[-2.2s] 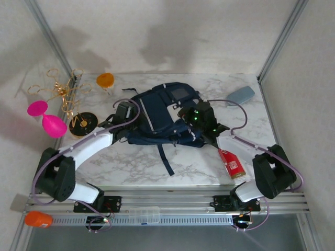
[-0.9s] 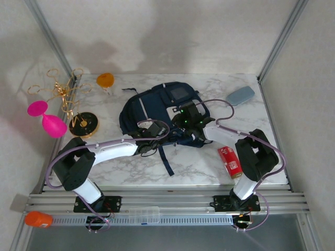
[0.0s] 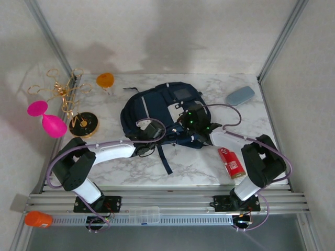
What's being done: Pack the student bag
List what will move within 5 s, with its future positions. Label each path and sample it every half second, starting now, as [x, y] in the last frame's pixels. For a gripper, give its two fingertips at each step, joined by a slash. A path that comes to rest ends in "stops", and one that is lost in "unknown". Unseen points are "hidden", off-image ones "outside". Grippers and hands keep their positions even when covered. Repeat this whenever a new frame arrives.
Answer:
left gripper: [162, 134]/[161, 137] [168, 124]/[163, 134] [190, 132]/[187, 136] [187, 131]/[185, 134] [185, 129]/[184, 133] [187, 130]/[185, 133] [171, 131]/[169, 134] [167, 132]/[165, 135] [167, 132]/[165, 135] [161, 134]/[159, 137] [160, 136]/[158, 140]
right gripper: [178, 121]/[181, 126] [182, 117]/[184, 124] [184, 116]/[186, 124] [184, 116]/[186, 124] [184, 116]/[186, 124] [184, 116]/[186, 124] [185, 114]/[189, 122] [180, 110]/[187, 121] [172, 113]/[178, 126] [166, 116]/[172, 125] [171, 116]/[179, 126]

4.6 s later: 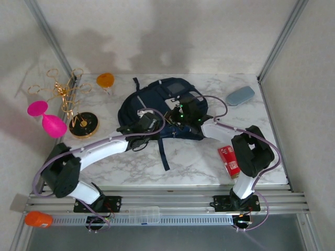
navy blue backpack: [164, 110] [167, 111] [169, 111] [166, 111] [166, 110] [169, 112] [169, 112] [169, 113] [169, 114] [170, 116] [171, 117]
left gripper: [160, 135]/[158, 138] [160, 137]/[158, 140] [160, 138]/[158, 141] [160, 138]/[158, 141] [162, 139]/[160, 142] [168, 141]/[166, 145] [169, 144]/[167, 147] [168, 144]/[166, 148] [162, 142]/[160, 146] [156, 137]/[153, 142] [155, 138]/[153, 142]
right gripper: [164, 117]/[171, 125] [172, 116]/[181, 126] [173, 117]/[183, 129] [166, 119]/[173, 129] [172, 115]/[175, 120] [181, 113]/[186, 118] [175, 117]/[185, 127] [171, 122]/[179, 131] [167, 124]/[174, 132] [175, 120]/[179, 124] [176, 118]/[180, 123]

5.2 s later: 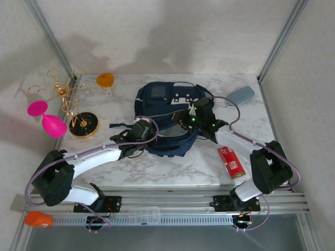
navy blue backpack: [172, 117] [176, 113] [178, 111] [178, 111] [176, 112] stops
grey-blue case: [240, 96] [240, 96] [240, 96] [240, 96] [240, 96] [240, 96] [240, 96] [240, 96] [240, 95] [236, 93] [229, 96]
left gripper: [156, 140]/[154, 144] [177, 137]/[175, 141] [185, 136]/[182, 140] [173, 137]/[171, 141] [159, 127]/[156, 131] [152, 121]/[149, 125] [163, 120]/[160, 126] [175, 118]/[170, 126] [183, 117]/[178, 127] [182, 116]/[177, 126] [179, 120]/[174, 128]
right gripper: [172, 119]/[178, 124] [181, 110]/[188, 116] [186, 107]/[194, 112] [188, 111]/[191, 115] [184, 113]/[187, 117] [179, 115]/[185, 119] [196, 108]/[203, 114] [213, 102]/[220, 109] [227, 97]/[234, 104] [229, 98]/[234, 104] [226, 106]/[229, 111]

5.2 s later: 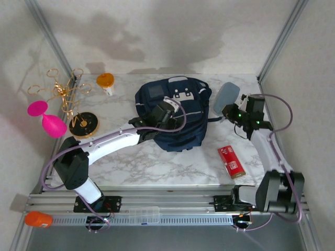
navy blue backpack: [175, 112] [175, 112] [175, 112] [175, 111] [178, 115] [183, 121] [182, 121] [178, 120] stops
grey-blue case: [226, 99] [223, 112] [219, 118] [214, 122] [200, 119] hidden hidden hidden hidden hidden hidden
left gripper: [178, 122]/[172, 129] [192, 133]/[187, 138] [192, 127]/[189, 131] [191, 117]/[188, 121] [194, 110]/[191, 114] [199, 108]/[196, 112] [197, 108]/[193, 111] [189, 108]/[185, 112] [173, 118]/[169, 125] [162, 126]/[156, 135] [164, 126]/[158, 135]
right gripper: [222, 111]/[226, 116] [220, 124]/[223, 129] [218, 129]/[221, 134] [215, 132]/[218, 137] [199, 126]/[203, 132] [190, 118]/[193, 124] [191, 112]/[195, 118] [187, 116]/[193, 123] [187, 128]/[189, 136] [185, 137]/[184, 147] [179, 137]/[177, 146]

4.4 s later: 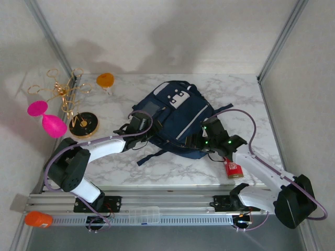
left gripper: [161, 125]/[156, 134] [163, 126]/[158, 135] [165, 126]/[159, 136] [166, 128]/[161, 137] [167, 127]/[162, 136] [167, 127]/[161, 136] [166, 127]/[161, 136] [164, 123]/[158, 133] [159, 114]/[153, 123] [163, 117]/[155, 128] [172, 132]/[164, 144]
right gripper: [186, 138]/[185, 147] [180, 137]/[179, 146] [173, 136]/[172, 145] [162, 129]/[162, 136] [168, 133]/[169, 139] [171, 136]/[171, 141] [173, 138]/[174, 144] [176, 140]/[177, 146] [179, 142]/[180, 148] [180, 144]/[181, 150] [179, 145]/[180, 151]

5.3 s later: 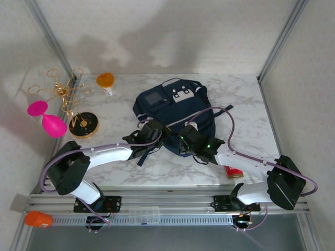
navy blue backpack: [177, 115] [175, 116] [173, 117] [172, 117] [165, 116] stops
left gripper: [171, 131]/[164, 143] [166, 132]/[158, 145] [161, 132]/[152, 147] [162, 133]/[155, 145] [144, 122]/[137, 133] [160, 130]/[151, 146] [159, 133]/[155, 143] [147, 130]/[139, 142] [143, 127]/[137, 138] [146, 124]/[138, 136] [148, 124]/[141, 135]
right gripper: [180, 145]/[181, 151] [174, 145]/[175, 151] [168, 145]/[169, 151] [167, 146]/[169, 152] [174, 138]/[175, 143] [162, 143]/[164, 150] [163, 143]/[165, 149] [174, 133]/[175, 140] [178, 129]/[180, 137] [167, 119]/[168, 127] [164, 117]/[165, 124]

